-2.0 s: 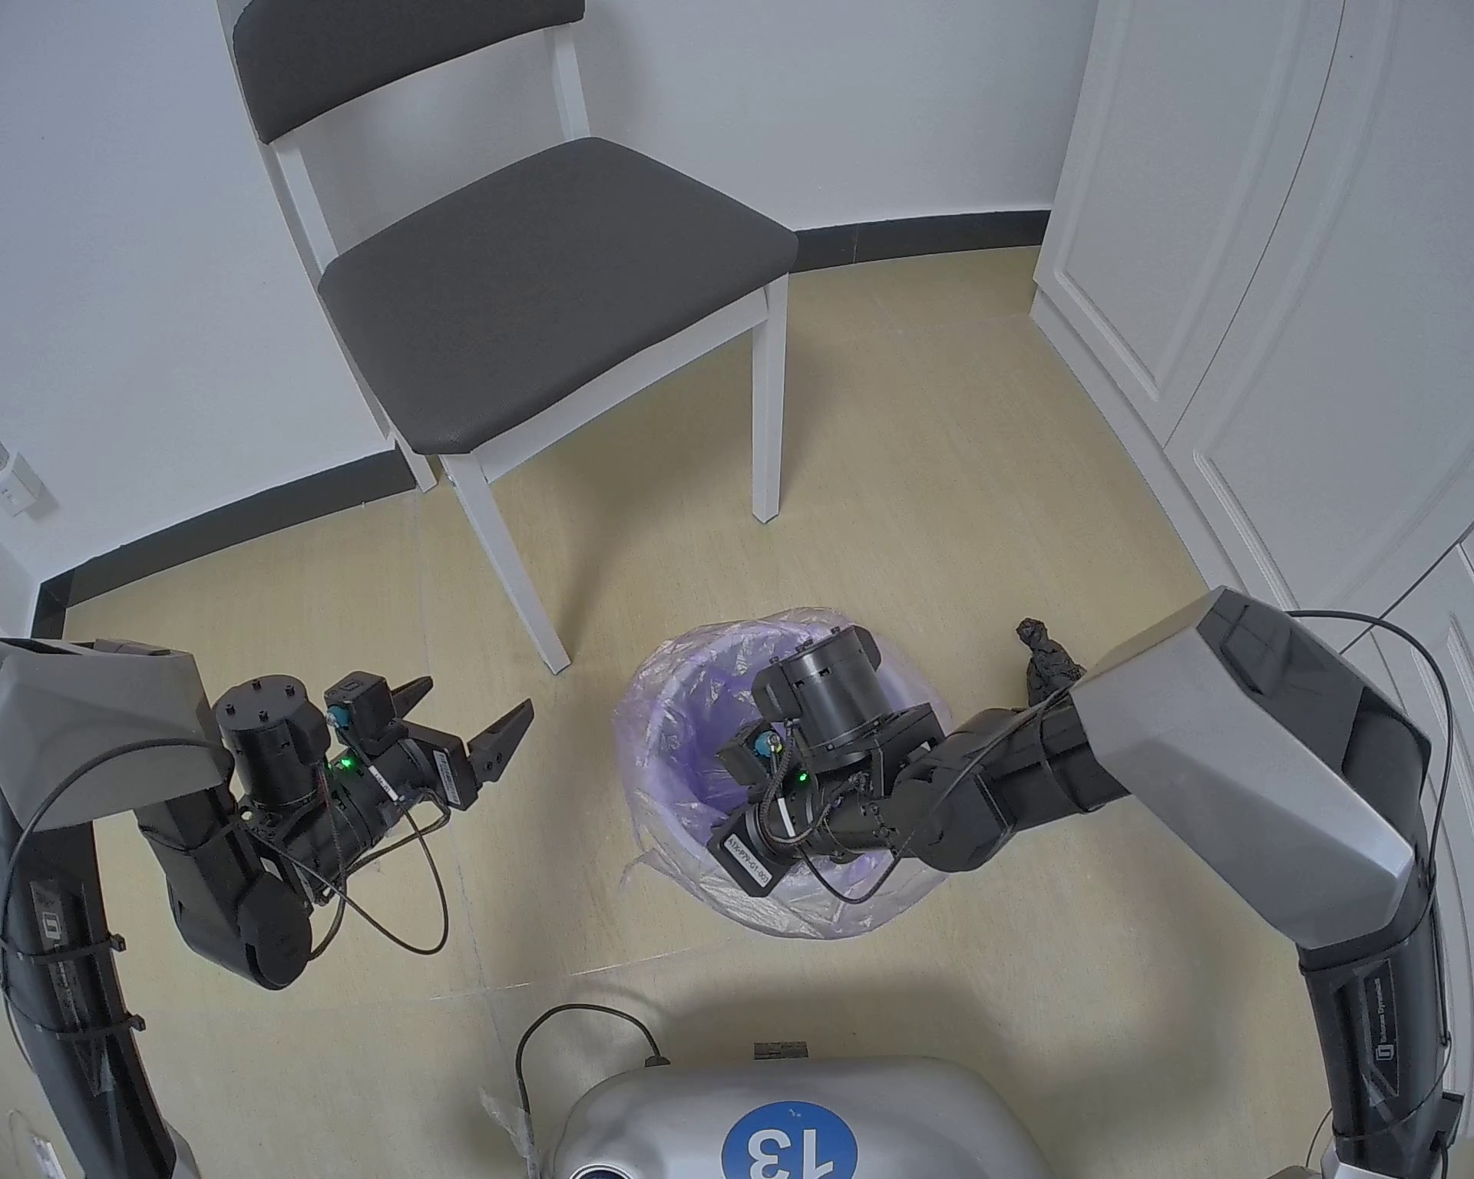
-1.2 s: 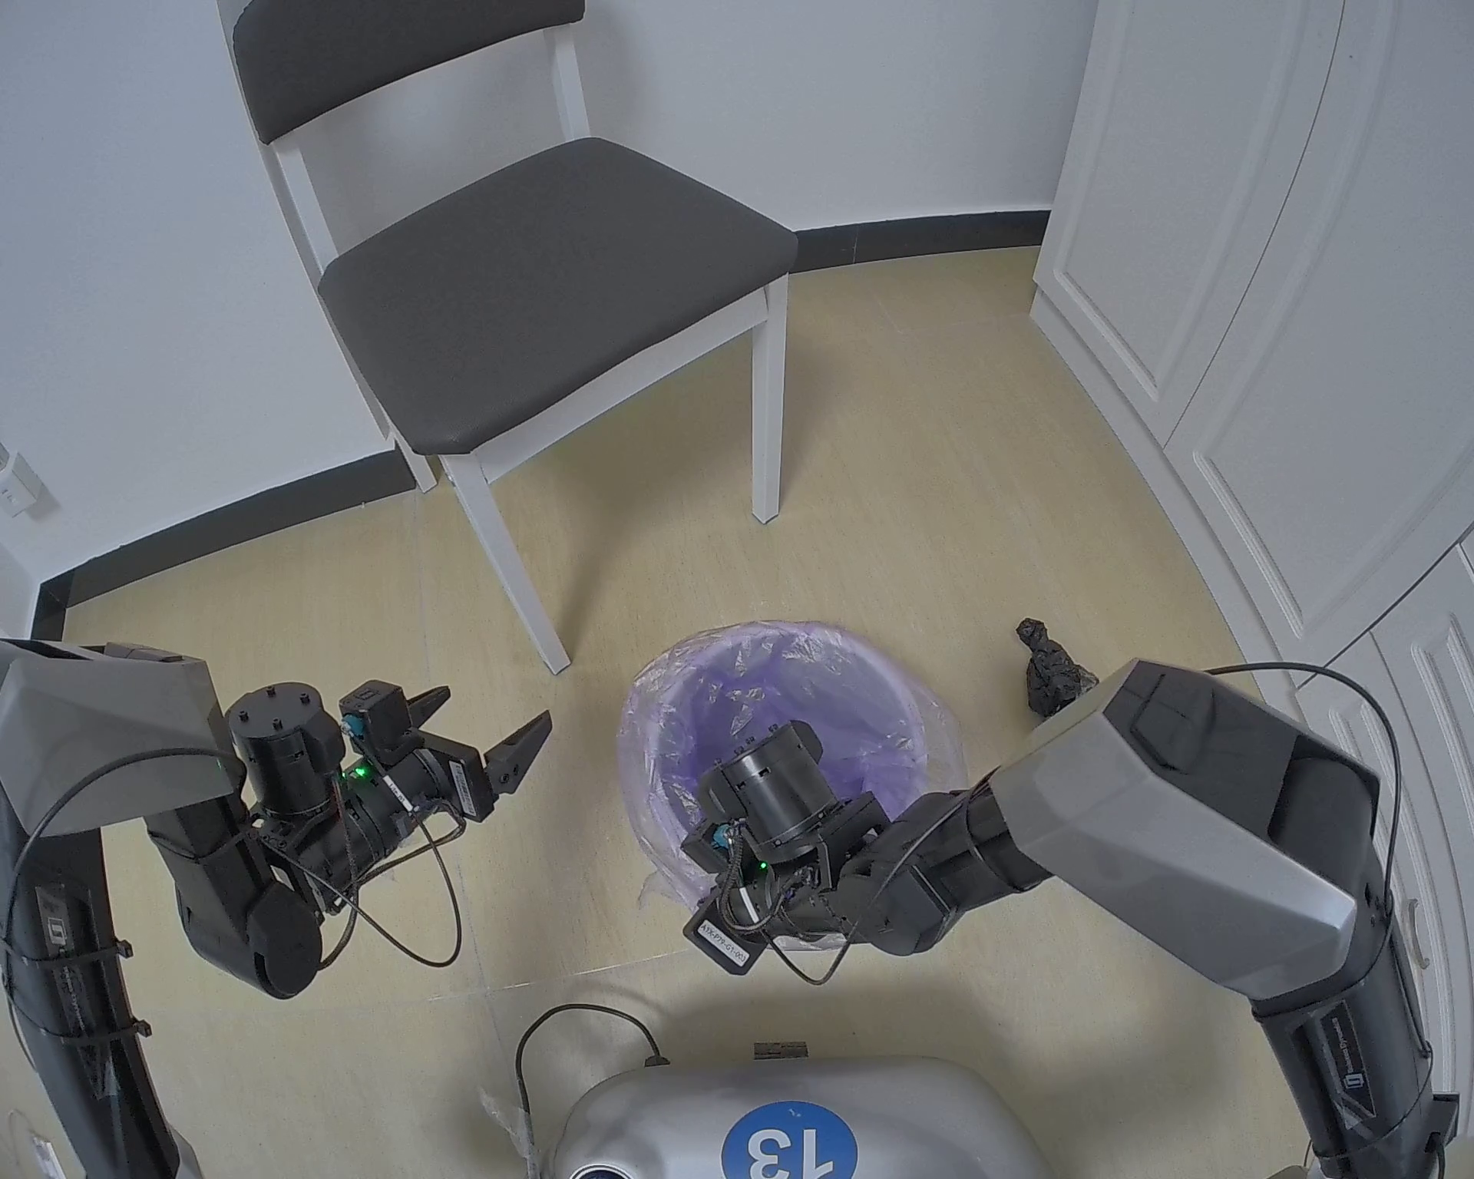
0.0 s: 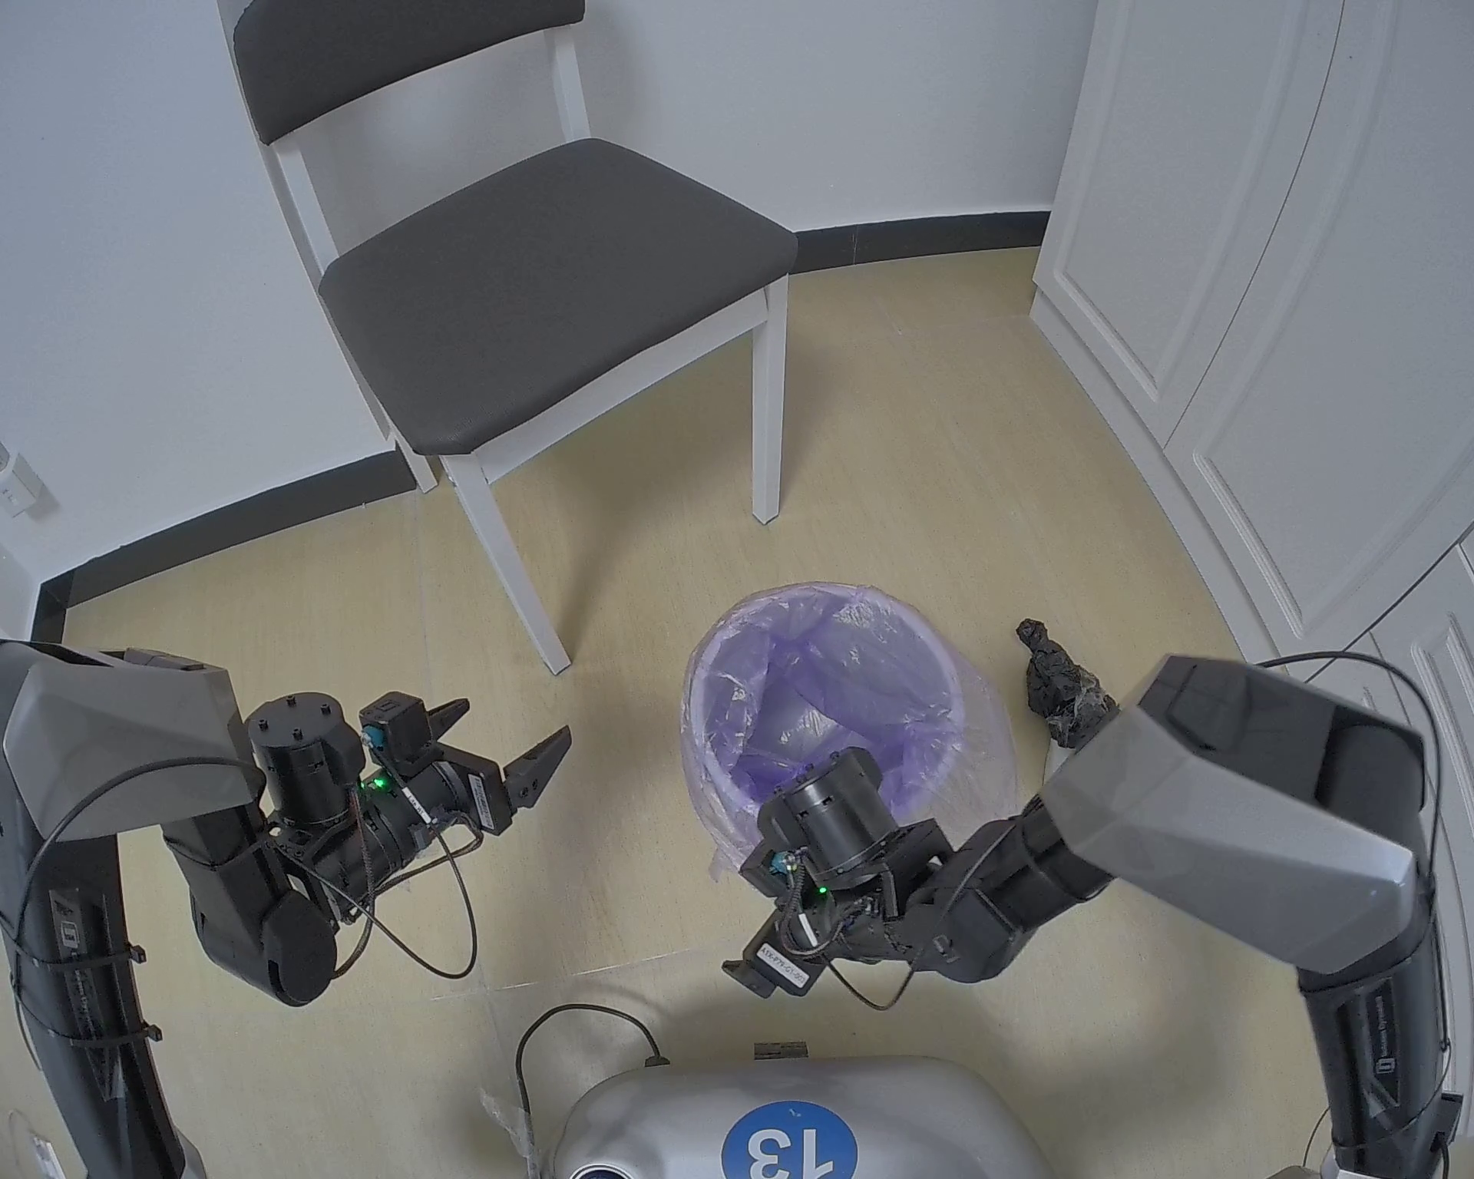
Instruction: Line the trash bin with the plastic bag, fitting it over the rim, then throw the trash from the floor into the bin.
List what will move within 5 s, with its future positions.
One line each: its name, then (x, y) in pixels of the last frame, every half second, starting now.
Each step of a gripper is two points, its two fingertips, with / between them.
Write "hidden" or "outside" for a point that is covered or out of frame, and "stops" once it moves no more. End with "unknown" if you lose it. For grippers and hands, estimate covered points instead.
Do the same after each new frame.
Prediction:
crumpled black plastic: (1060, 682) (1060, 682) (1060, 682) (1060, 682) (1060, 682) (1060, 682) (1060, 682) (1060, 682) (1060, 682) (1060, 687) (1062, 639)
white paper tissue: (1076, 758) hidden hidden hidden hidden hidden hidden (1076, 758) (1076, 758) (1076, 765) (1077, 725)
robot's left gripper: (472, 710)/(569, 741) (468, 705)/(565, 736) (469, 709)/(566, 740) (470, 715)/(566, 746) (467, 720)/(562, 750) (466, 725)/(561, 754) (464, 725)/(558, 753) (463, 729)/(557, 757) (458, 737)/(551, 765) (448, 720)/(543, 750) (446, 719)/(541, 748)
robot's right gripper: (736, 963)/(808, 872) (846, 880)/(936, 788) (951, 805)/(1035, 740) (937, 837)/(1003, 782) (954, 799)/(957, 797) (948, 808)/(980, 784) (1008, 748)/(1078, 701) (1032, 695)/(1101, 667) (1037, 725)/(1105, 702) (1061, 720)/(1129, 705) (1055, 744)/(1121, 727)

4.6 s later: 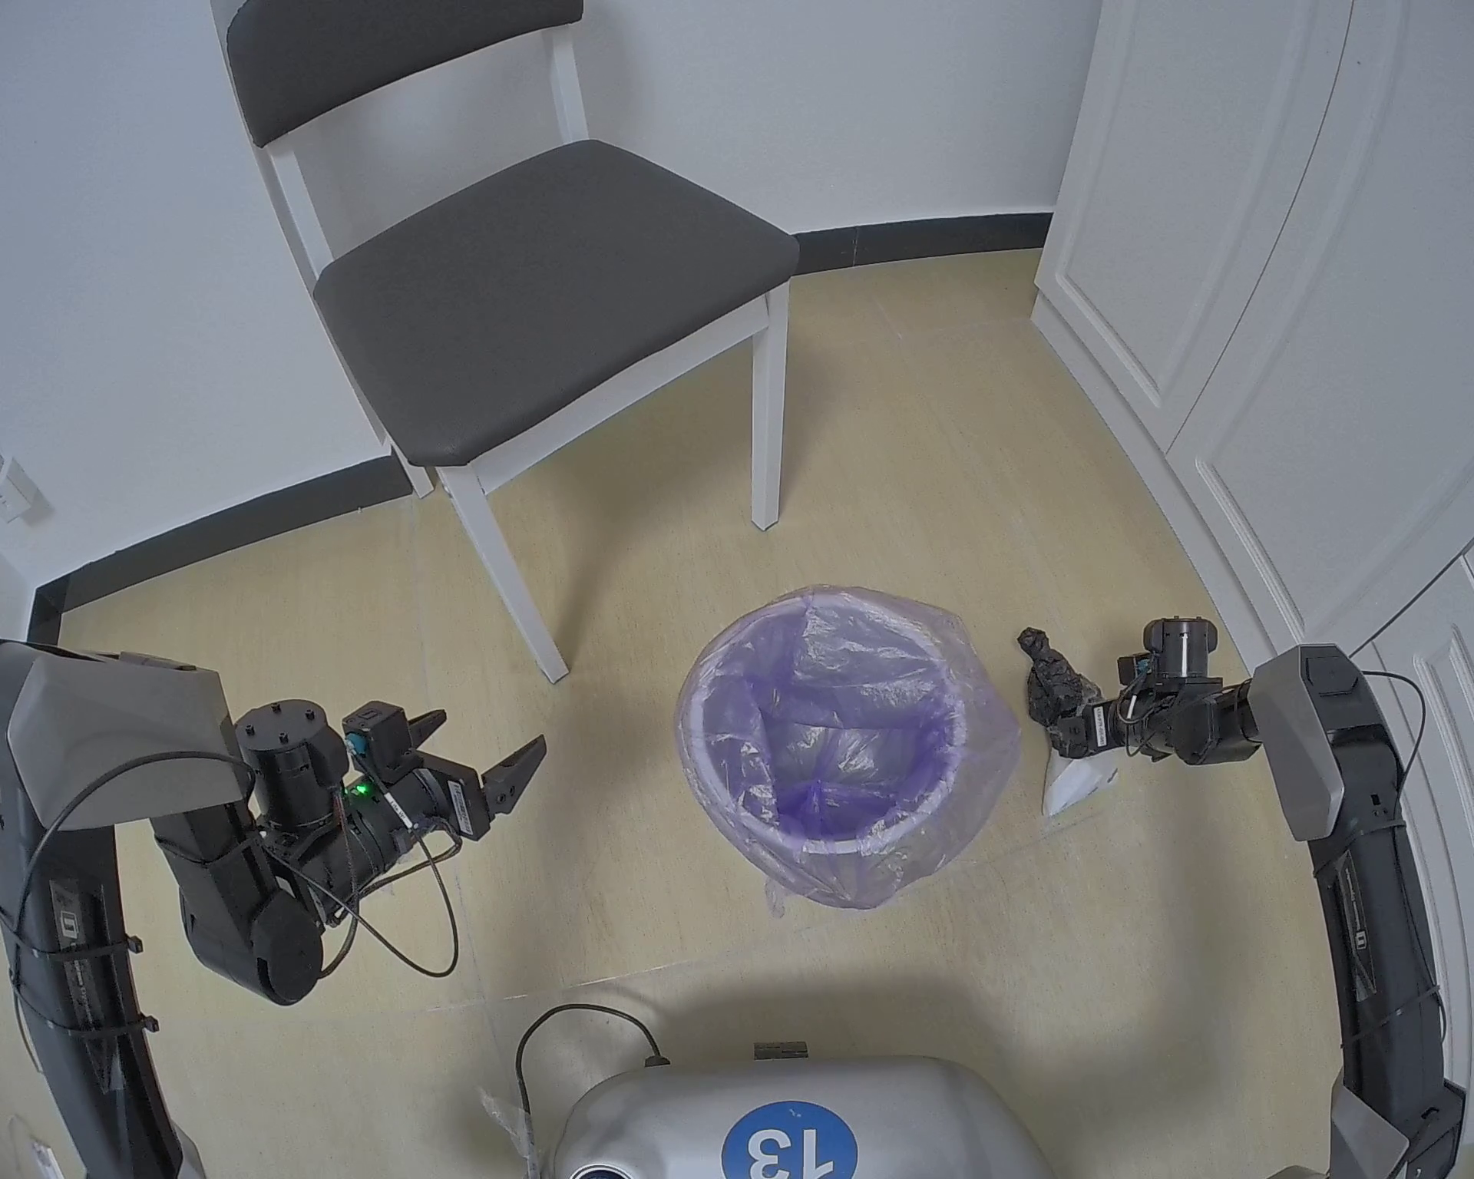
crumpled black plastic: (1060, 689) (1063, 627) (1066, 565) (1037, 529) (877, 593) (764, 629) (818, 589) (825, 612) (817, 655) (816, 721) (815, 735)
white paper tissue: (1076, 767) (1077, 715) (1079, 663) (1047, 637) (883, 716) (762, 762) (802, 713) (812, 724) (811, 737) hidden hidden
robot's left gripper: (447, 719)/(542, 748) (446, 718)/(541, 747) (446, 718)/(542, 748) (445, 719)/(540, 749) (435, 709)/(531, 738) (420, 696)/(517, 723) stops
robot's right gripper: (1062, 722)/(1130, 707) (1061, 747)/(1114, 733) (1102, 663)/(1107, 662) (1045, 577)/(1052, 575) (786, 696)/(794, 692) (793, 695)/(800, 693) (821, 672)/(828, 671) (836, 689)/(842, 688) (817, 703)/(839, 698) (791, 689)/(875, 672) (934, 638)/(1017, 626)

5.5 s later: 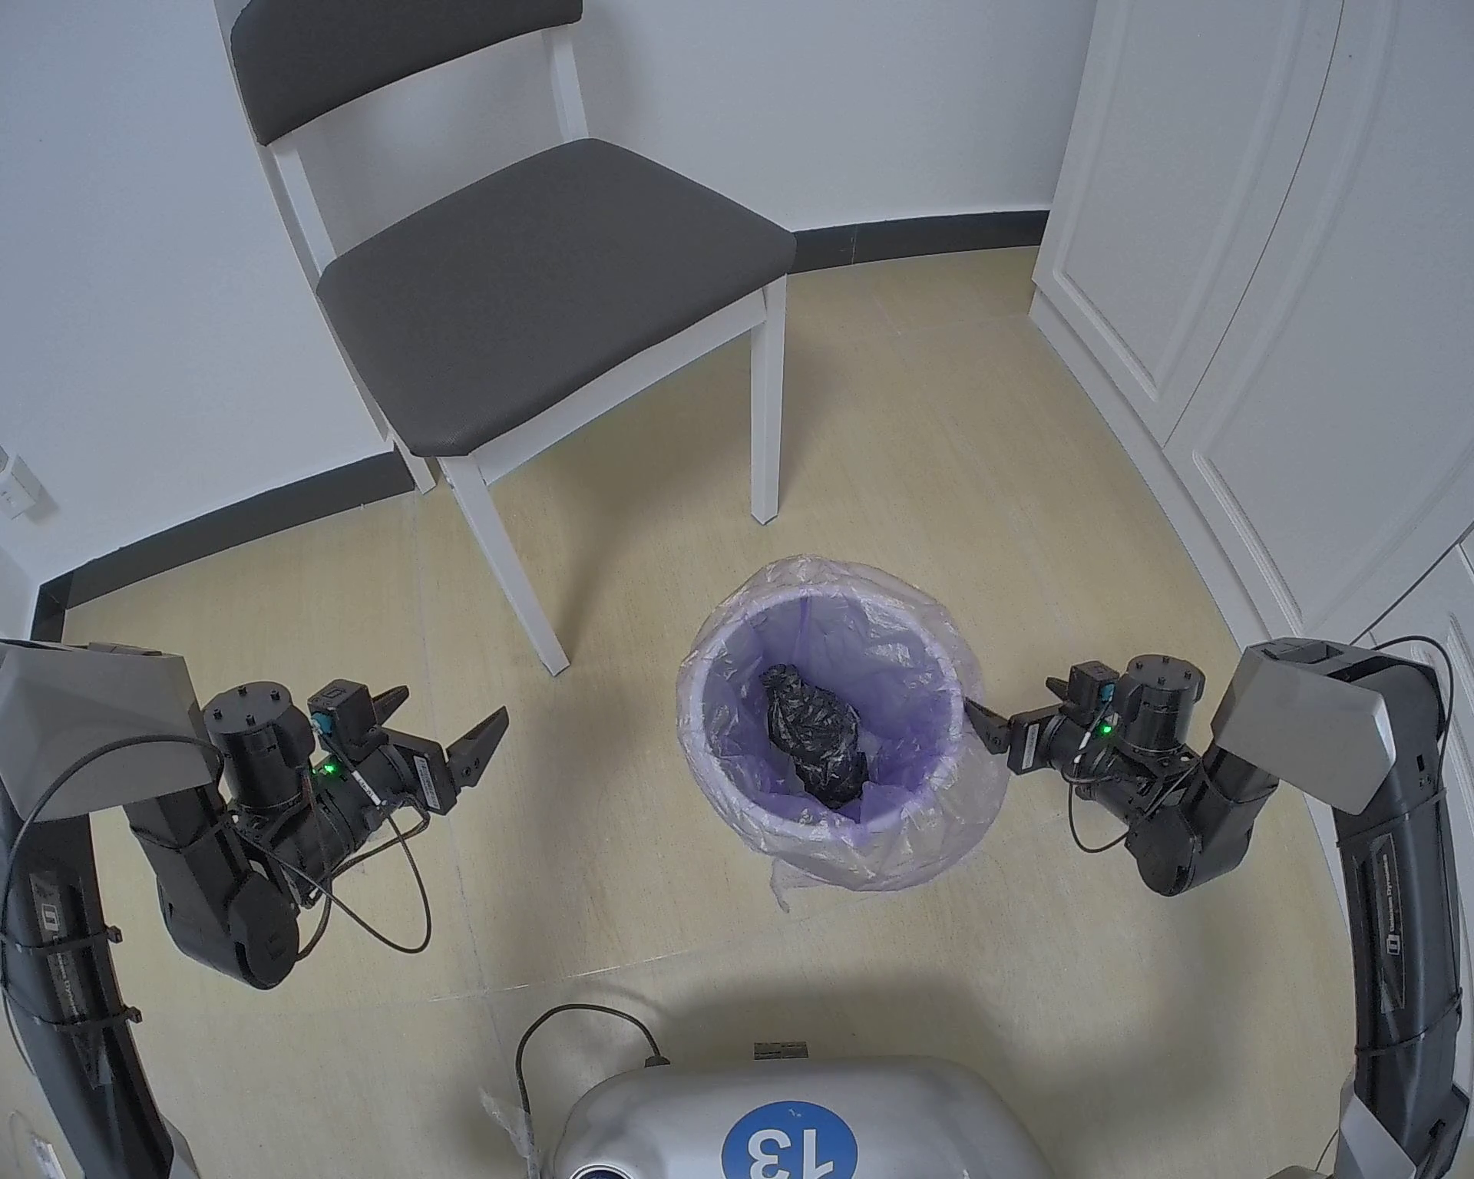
robot's left gripper: (411, 697)/(506, 722) (419, 709)/(513, 735) (379, 635)/(476, 658) (264, 526)/(372, 551) (115, 562)/(209, 609) (16, 613)/(107, 720) (40, 593)/(138, 702) (64, 586)/(166, 688) (82, 584)/(188, 669) (113, 574)/(219, 638) (118, 588)/(223, 646)
robot's right gripper: (963, 706)/(1042, 689) (938, 723)/(1014, 707) (1020, 624)/(1097, 616) (1182, 454)/(1263, 460) (1410, 437)/(1464, 443) outside (1441, 861)/outside (1210, 730)/(1285, 621) (1038, 756)/(1094, 670) (960, 815)/(998, 745) (952, 826)/(981, 756)

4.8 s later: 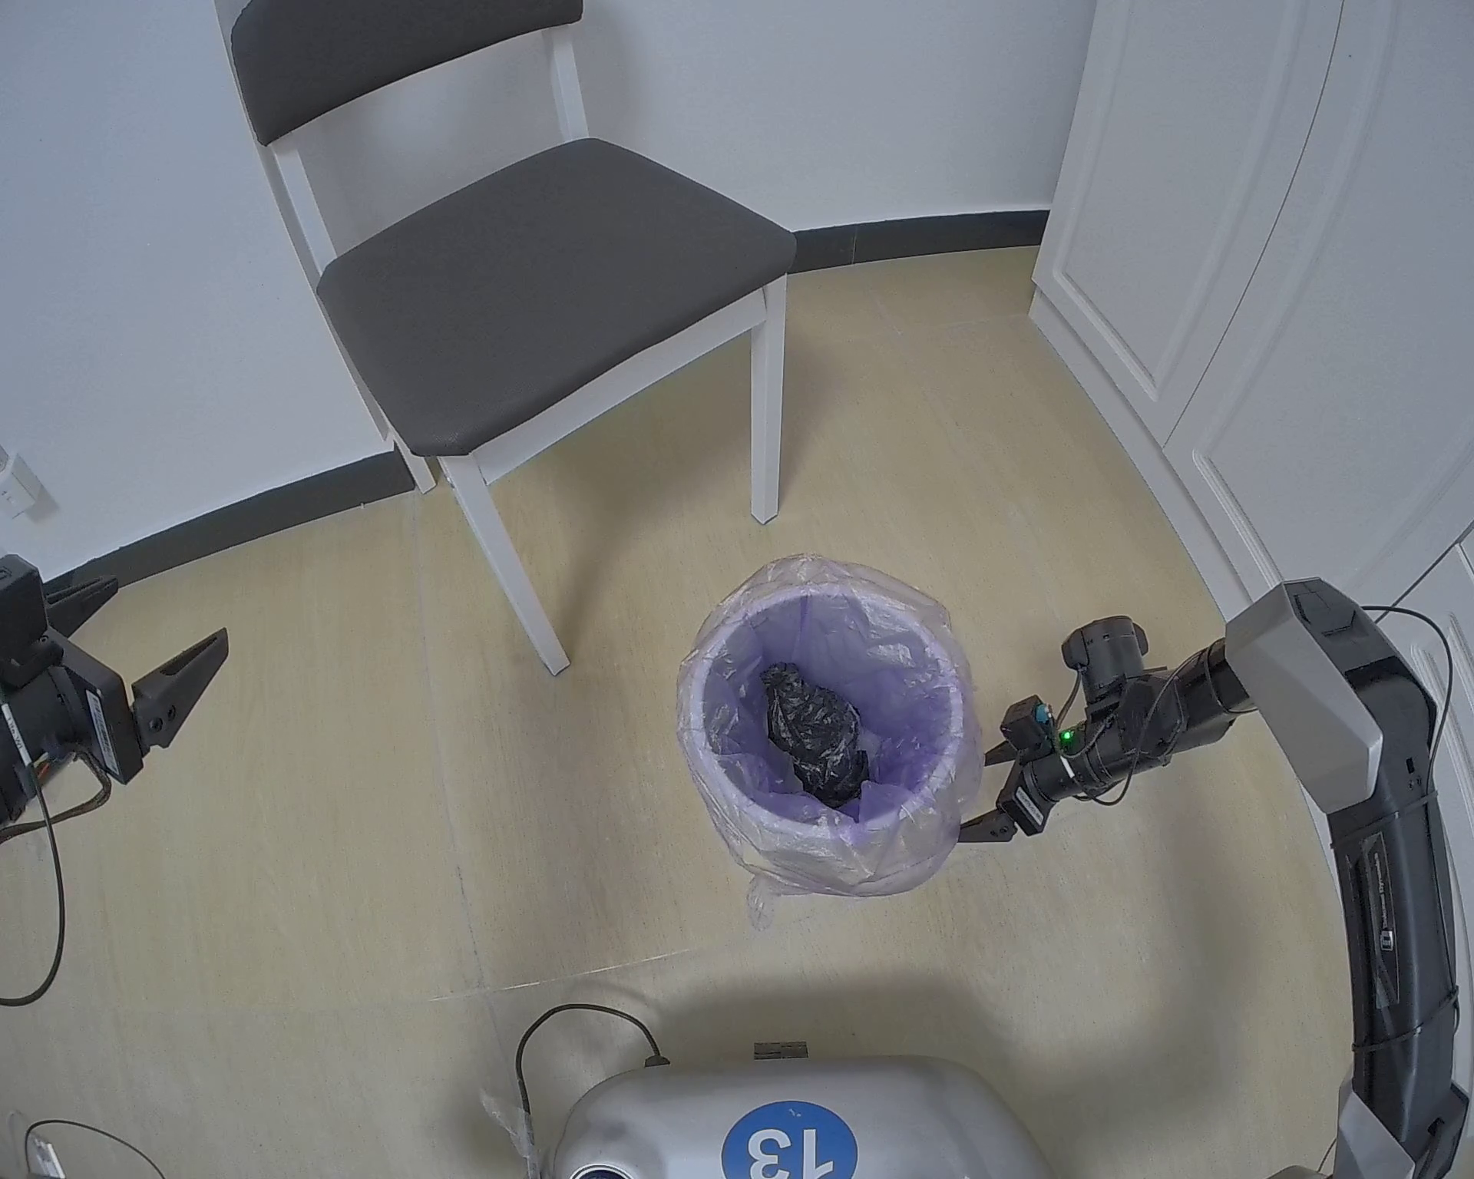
robot's left gripper: (119, 591)/(223, 649) (115, 582)/(220, 641) (107, 573)/(212, 632) (109, 591)/(214, 651) (112, 612)/(217, 671) (130, 646)/(235, 704) (269, 725)/(364, 800) (448, 730)/(514, 803) (616, 759)/(662, 832) (674, 761)/(715, 834) (709, 761)/(722, 784)
robot's right gripper: (950, 835)/(983, 767) (965, 823)/(994, 753) (957, 793)/(972, 759) (948, 748)/(949, 745) (909, 776)/(910, 773) (936, 790)/(965, 730) (1058, 746)/(1097, 693) (1117, 632)/(1188, 606) (1109, 604)/(1201, 581) (1114, 590)/(1211, 558) (1105, 620)/(1202, 577)

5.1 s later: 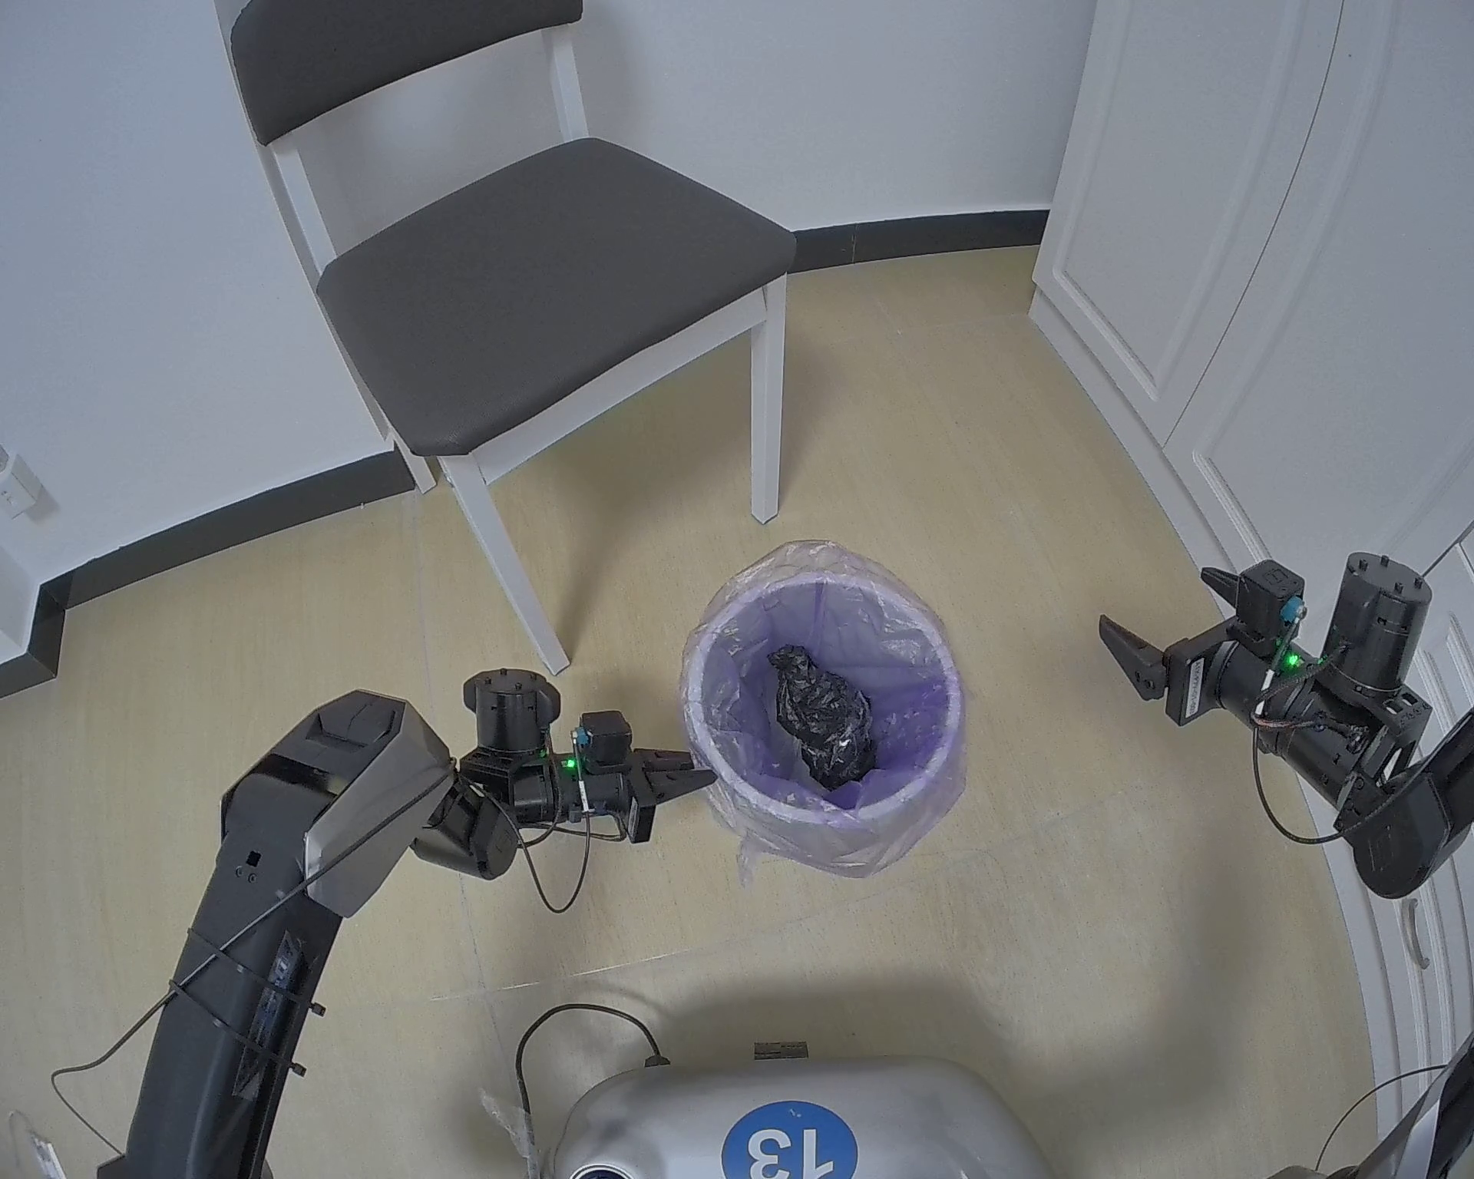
robot's left gripper: (712, 768)/(715, 774) (701, 748)/(703, 751) (688, 780)/(690, 783) (671, 746)/(700, 785) (603, 750)/(647, 809) (458, 592)/(526, 644) (202, 421)/(267, 435) outside outside outside outside/(38, 1071)
robot's right gripper: (1105, 622)/(1202, 578) (1101, 637)/(1198, 592) (1071, 671)/(1167, 620) (1066, 699)/(1162, 645) (1071, 702)/(1167, 651) (1086, 602)/(1192, 584) (1176, 432)/(1284, 446) (1459, 433)/outside outside outside outside

